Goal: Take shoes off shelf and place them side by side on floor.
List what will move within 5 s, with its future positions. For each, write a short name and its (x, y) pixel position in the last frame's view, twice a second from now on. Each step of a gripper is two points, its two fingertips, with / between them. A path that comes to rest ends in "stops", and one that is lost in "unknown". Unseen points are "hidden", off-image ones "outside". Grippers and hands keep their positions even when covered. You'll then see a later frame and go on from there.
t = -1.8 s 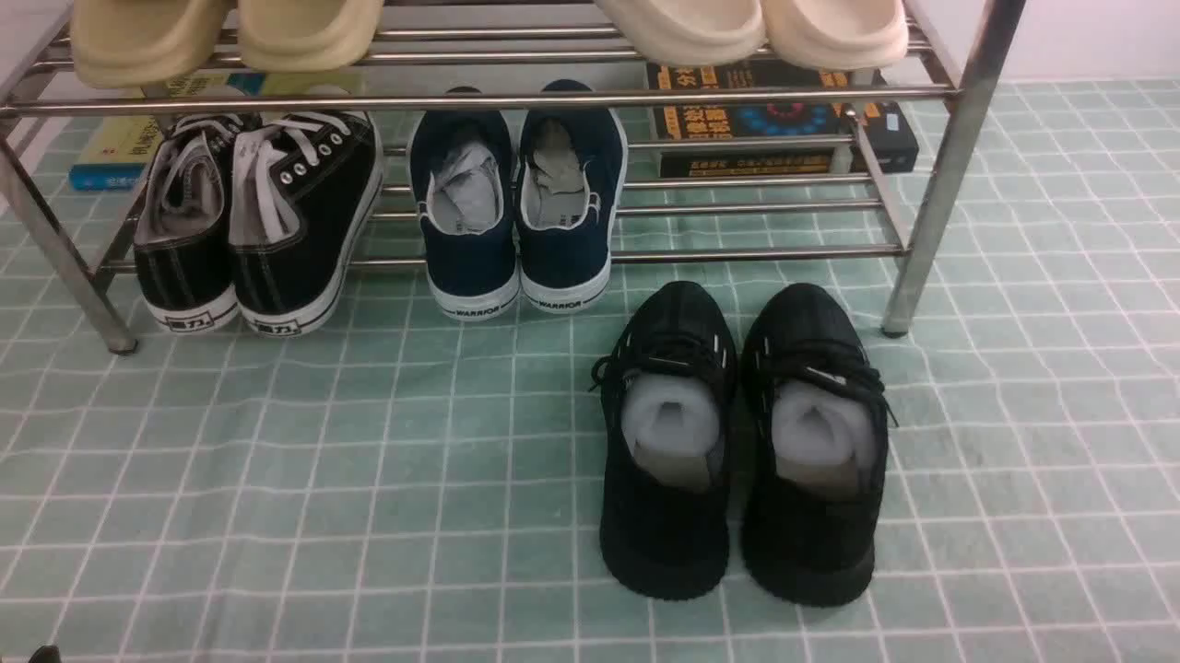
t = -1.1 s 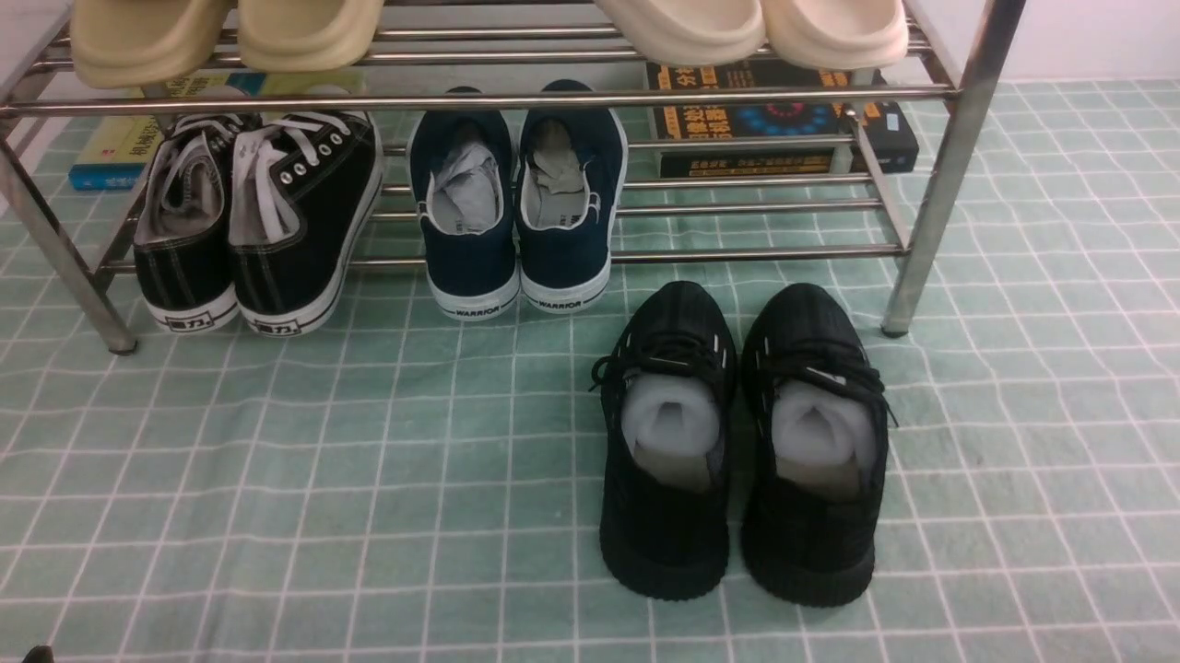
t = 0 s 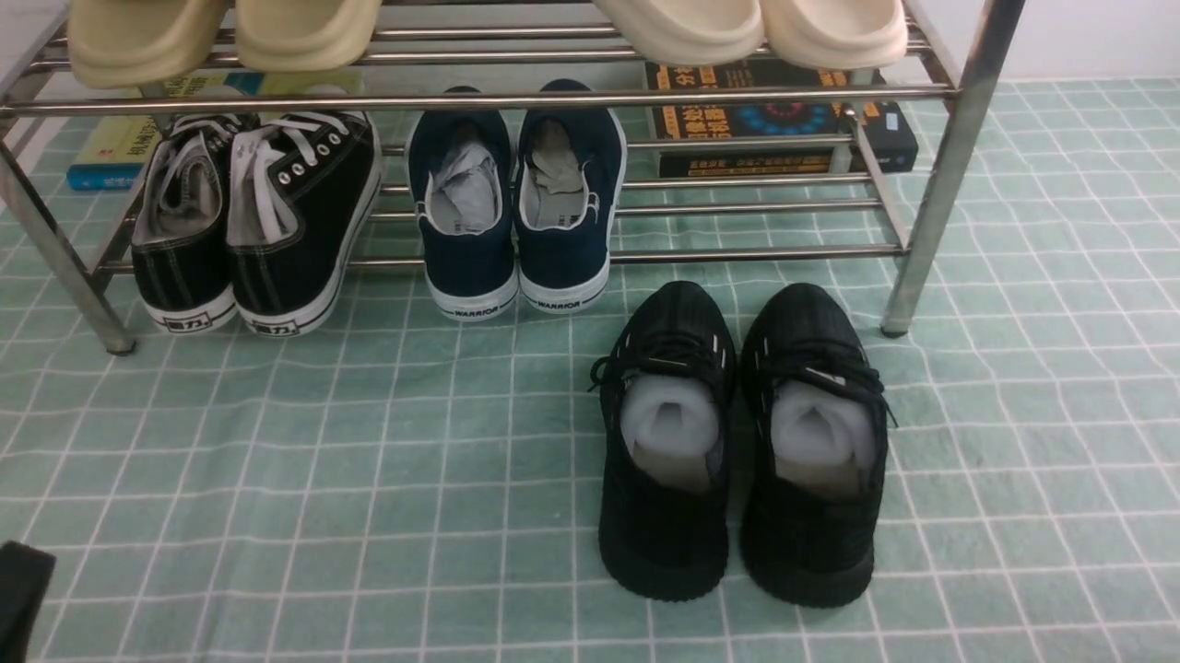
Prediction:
black canvas sneaker with white laces: (192, 219) (192, 219) (192, 219) (192, 219) (191, 221) (135, 279) (75, 407) (94, 435) (114, 409) (149, 455) (149, 455)
robot's left gripper: (11, 572)/(18, 561) (62, 479)/(66, 477) (92, 279)/(167, 248) (69, 215)/(145, 191) (121, 245)/(163, 231) (43, 233)/(45, 232) outside outside/(2, 408) (36, 397)/(40, 395) (54, 469)/(68, 463) (12, 346)/(65, 325)

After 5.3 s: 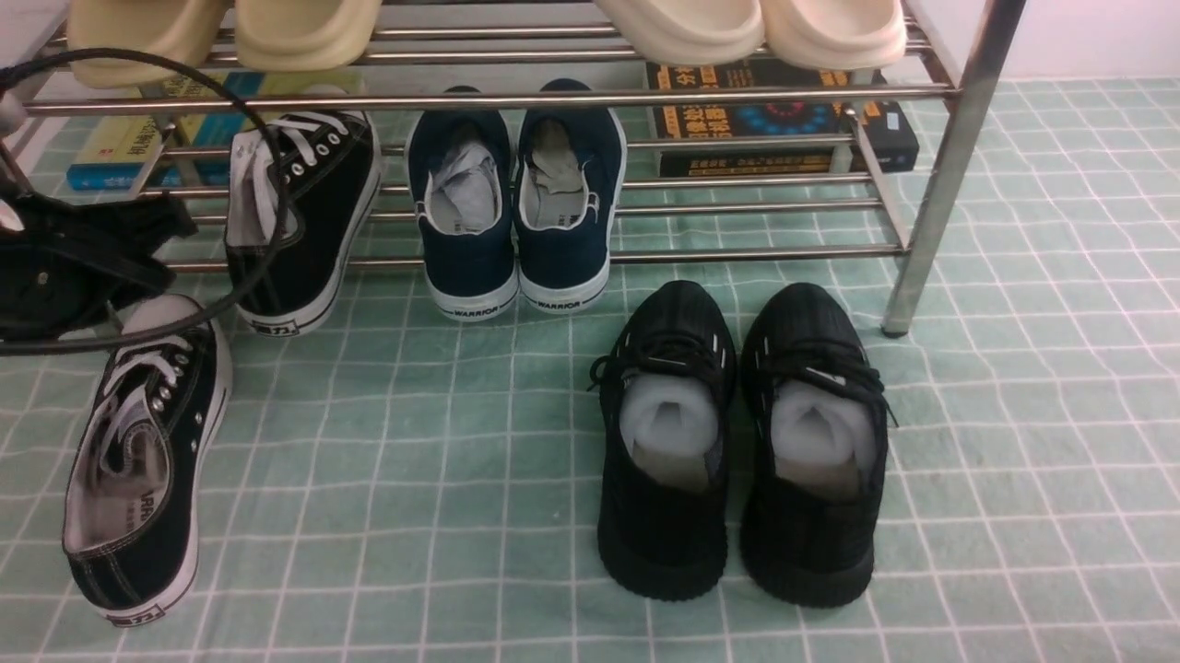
black canvas sneaker with white laces: (302, 215) (302, 215) (293, 223) (257, 311) (250, 396) (263, 424) (268, 438) (271, 428) (272, 431) stops
robot's left gripper: (100, 298)/(151, 275) (181, 226)/(231, 200) (243, 247)/(256, 238) (180, 323)/(181, 323) (172, 428)/(174, 427) (200, 473)/(201, 472) (200, 477)/(201, 476) (206, 458)/(208, 457) (173, 468)/(232, 436) (156, 448)/(221, 421) (194, 472)/(212, 468)

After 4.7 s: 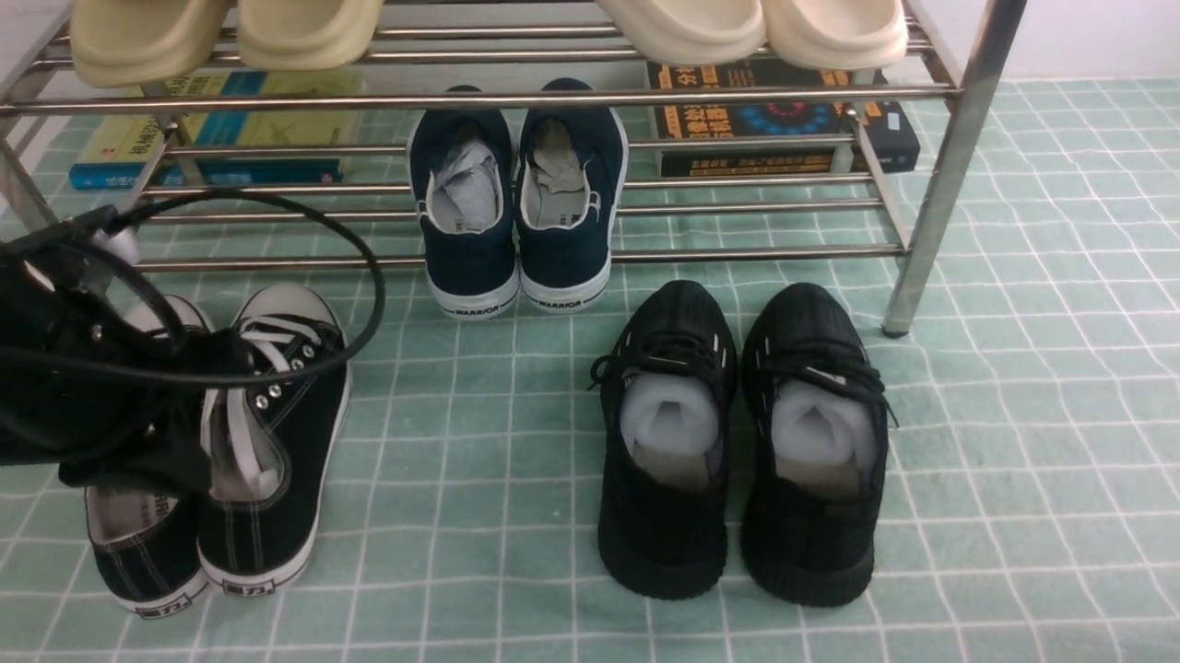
robot's left gripper: (186, 475)/(201, 470) (205, 462)/(270, 467) (245, 479)/(321, 508) (286, 509)/(289, 510) (311, 506)/(315, 507) (249, 452)/(317, 459) (183, 524)/(189, 523) (237, 483)/(237, 483) (220, 465)/(220, 465) (96, 477)/(98, 477) (73, 539)/(77, 539)

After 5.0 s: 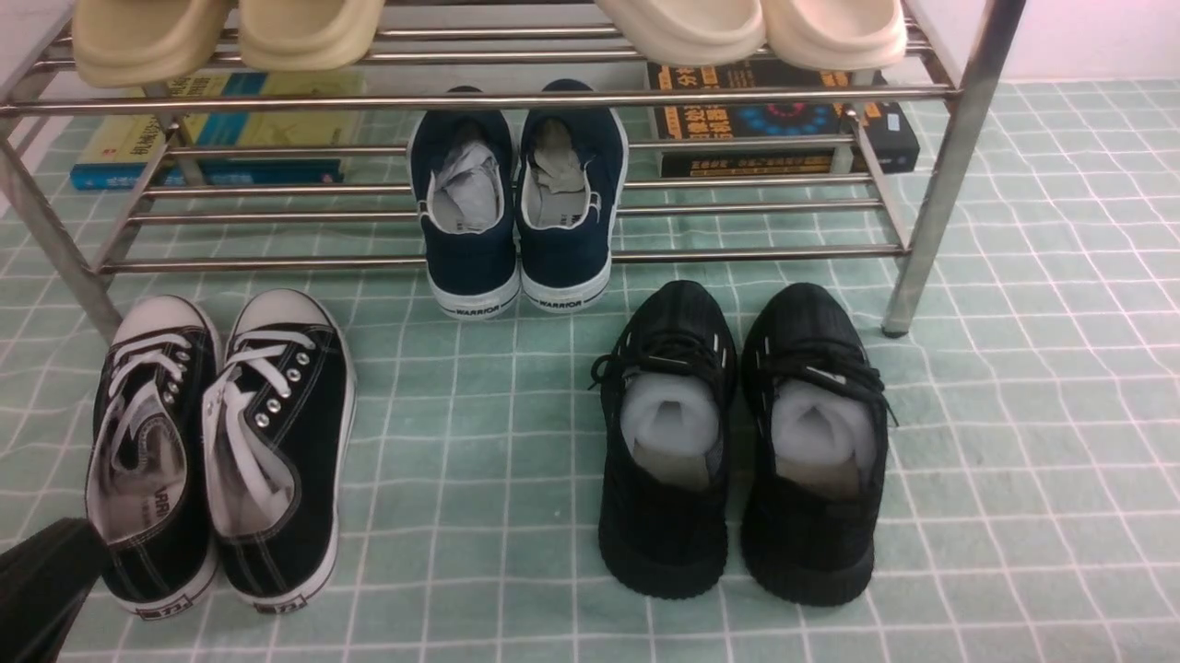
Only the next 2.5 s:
robot's left gripper: (73, 539)/(77, 539) (102, 611)/(108, 612) (86, 637)/(95, 638) outside outside outside

